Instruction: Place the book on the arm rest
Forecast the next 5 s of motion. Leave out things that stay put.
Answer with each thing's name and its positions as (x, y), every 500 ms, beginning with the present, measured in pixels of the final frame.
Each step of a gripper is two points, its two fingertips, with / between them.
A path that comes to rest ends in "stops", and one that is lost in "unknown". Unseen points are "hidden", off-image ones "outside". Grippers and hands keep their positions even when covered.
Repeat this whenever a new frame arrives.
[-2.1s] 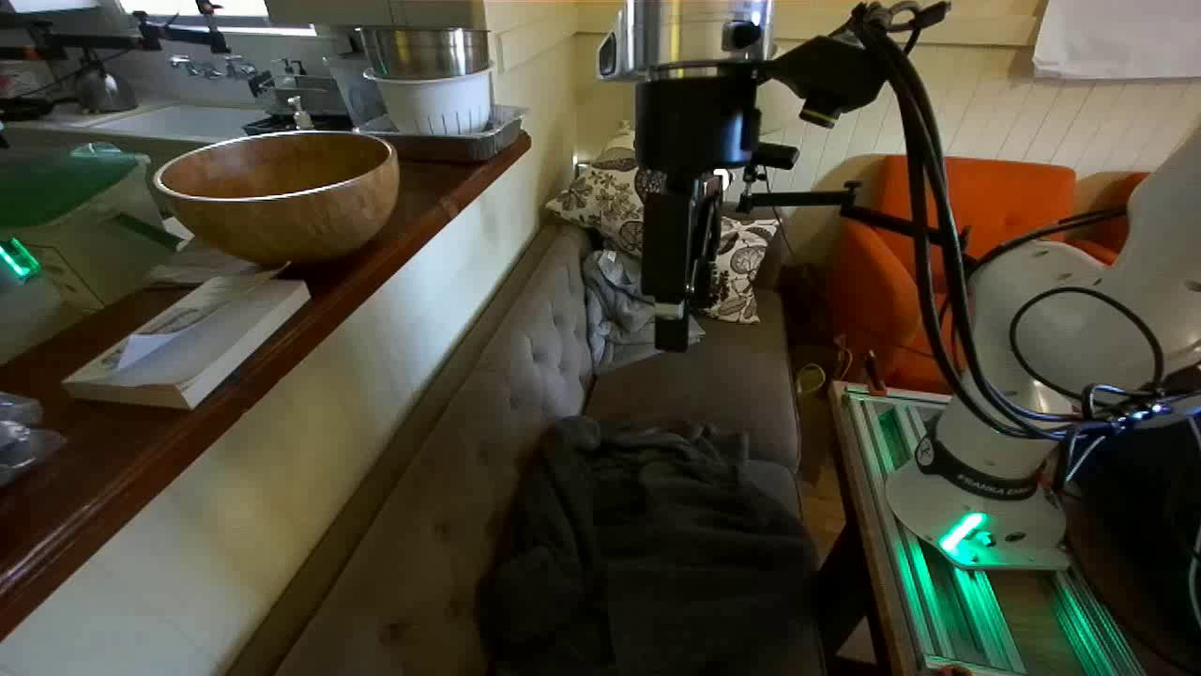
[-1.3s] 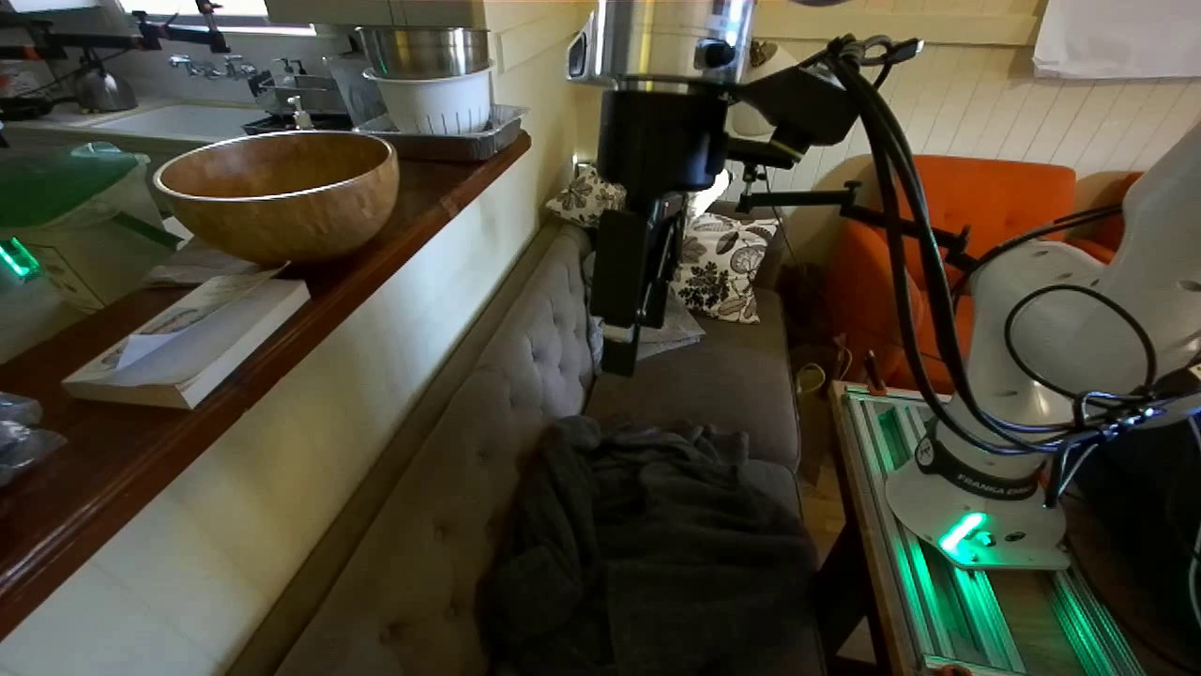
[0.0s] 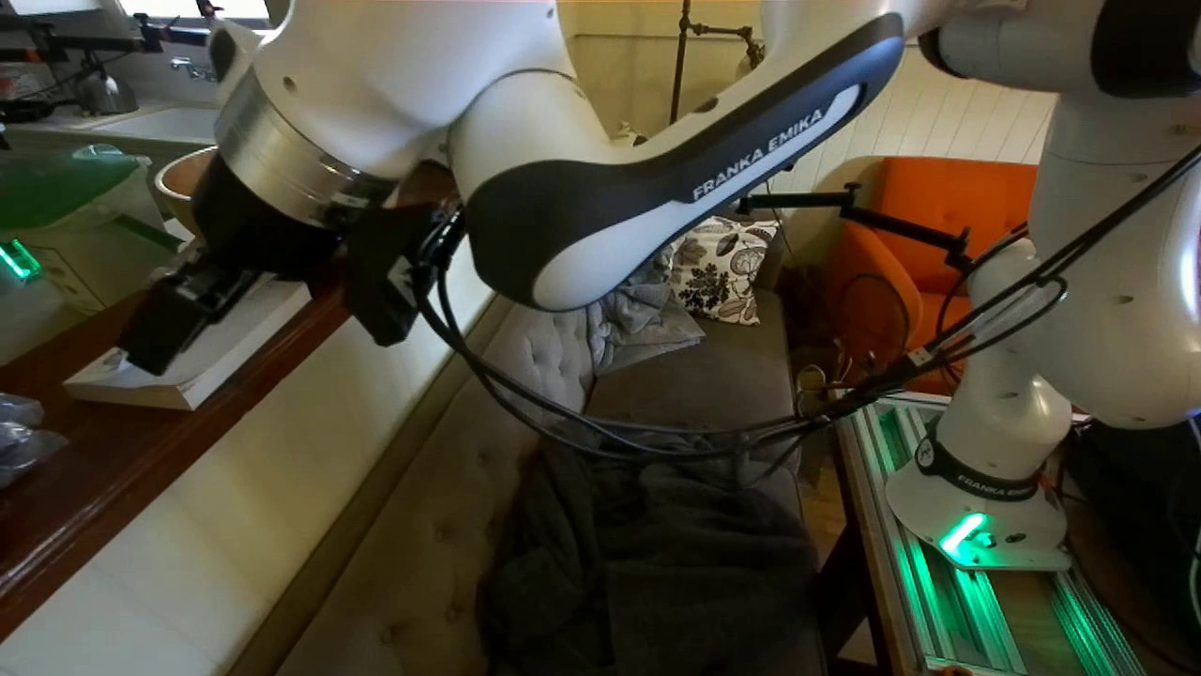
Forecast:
gripper: (222, 290)/(146, 359) (172, 301)/(89, 371) (201, 303)/(120, 362) (182, 284)/(91, 334) (207, 278)/(125, 329) (213, 255)/(133, 308) (223, 285)/(148, 337) (238, 303)/(167, 355) (231, 313)/(160, 365) (262, 305)/(195, 359) (258, 302)/(190, 359)

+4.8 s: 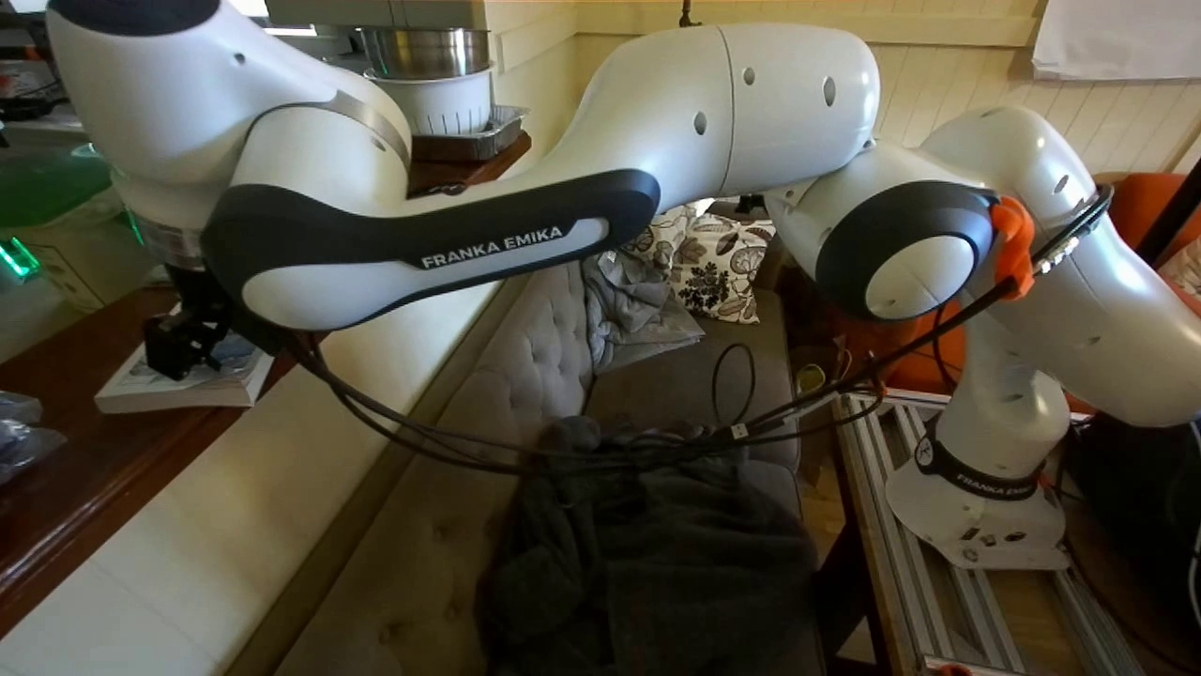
gripper: (276, 306)/(213, 363) (188, 284)/(100, 338) (151, 291)/(59, 348) (205, 286)/(134, 338) (247, 284)/(186, 338) (249, 285)/(189, 341) (152, 281)/(67, 343) (83, 134)/(33, 207) (87, 109)/(68, 189) (227, 164)/(206, 232) (281, 197)/(258, 263)

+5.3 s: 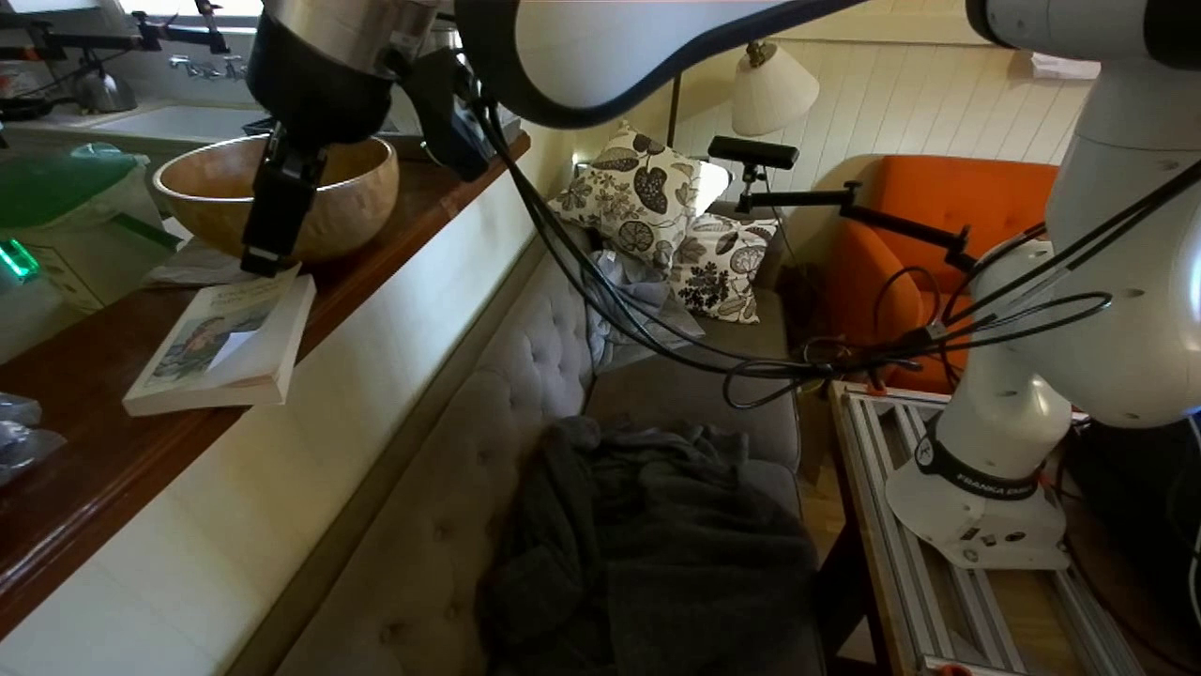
gripper: (281, 198)/(259, 265) (252, 175)/(230, 251) (319, 196)/(332, 289) (338, 137)/(342, 240) (335, 167)/(341, 273) (296, 235)/(340, 346) (294, 309)/(357, 386) (306, 311)/(366, 382) (265, 339)/(323, 416) (234, 346)/(290, 419) (190, 335)/(250, 410)

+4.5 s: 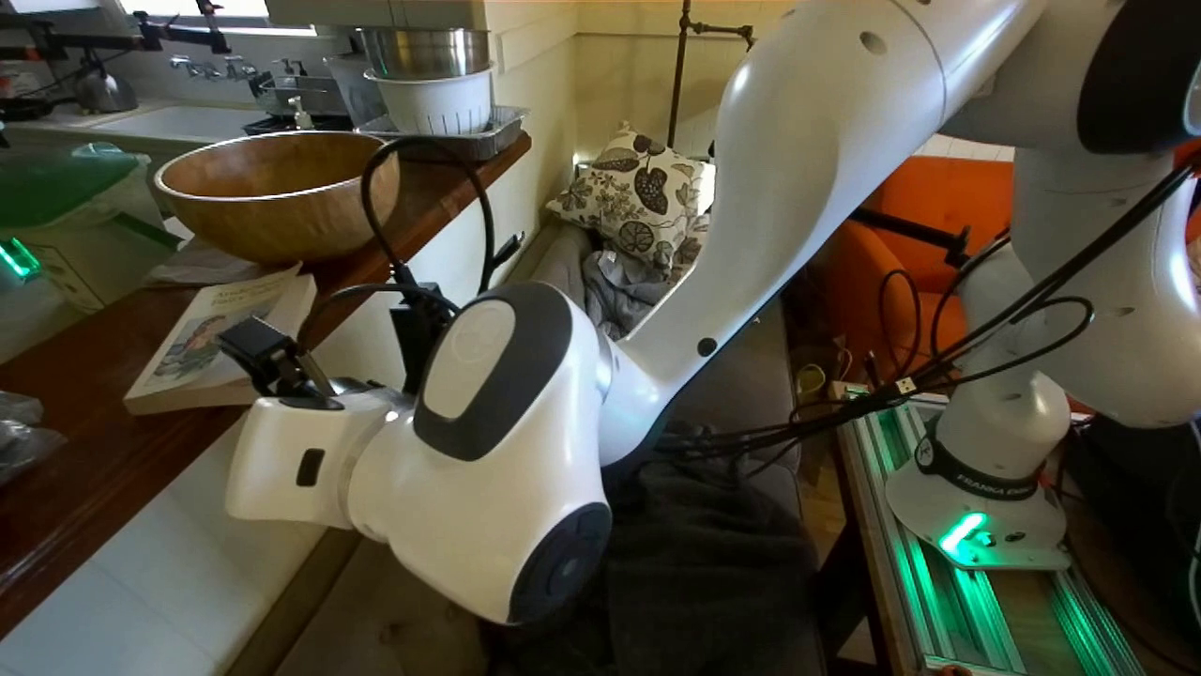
white paperback book: (225, 342) (225, 342) (225, 342) (225, 342) (225, 342) (226, 341) (227, 340) (231, 328) (239, 289) (224, 237) (192, 271)
gripper: (232, 346)/(288, 419) (187, 336)/(248, 411) (161, 384)/(231, 452) (171, 376)/(238, 440) (186, 359)/(250, 423) (197, 353)/(257, 415) (214, 338)/(261, 388) (230, 344)/(248, 363) (245, 292)/(260, 311) (211, 225)/(228, 251) (213, 227)/(230, 259)

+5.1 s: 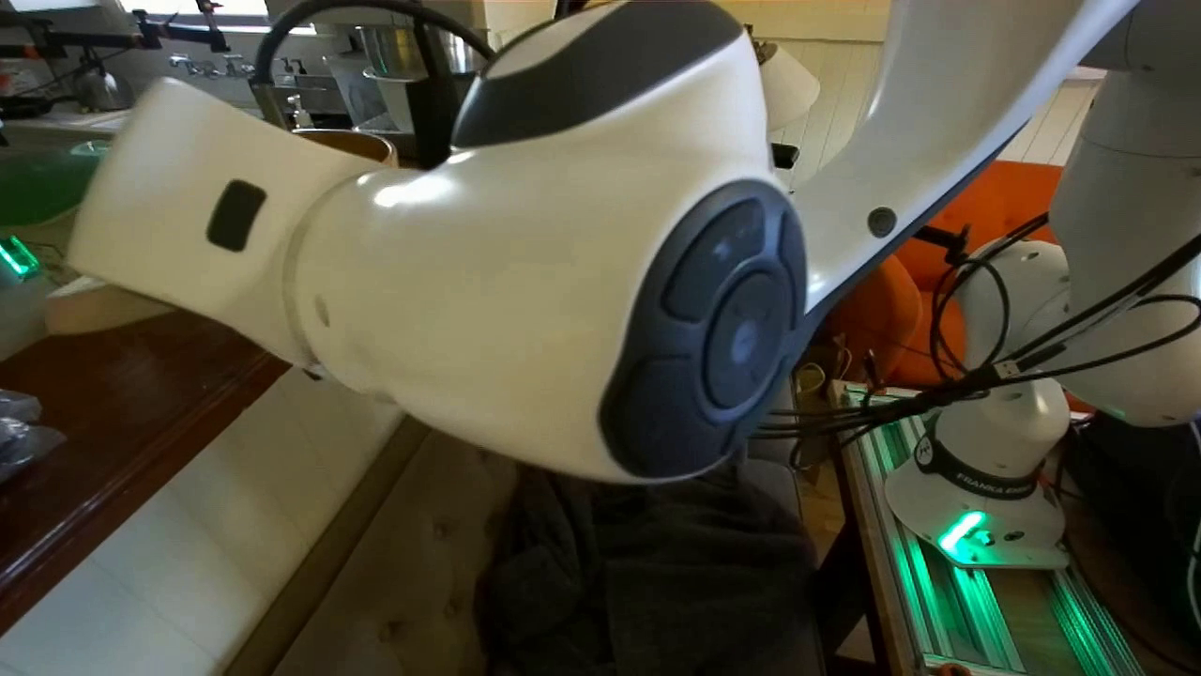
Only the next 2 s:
white paperback book: (188, 276) (240, 445) (253, 580) (297, 610) (312, 602)
gripper: (218, 246)/(236, 278) (271, 403)/(288, 431) (271, 551)/(293, 577) (313, 612)/(337, 627) (323, 581)/(344, 595)

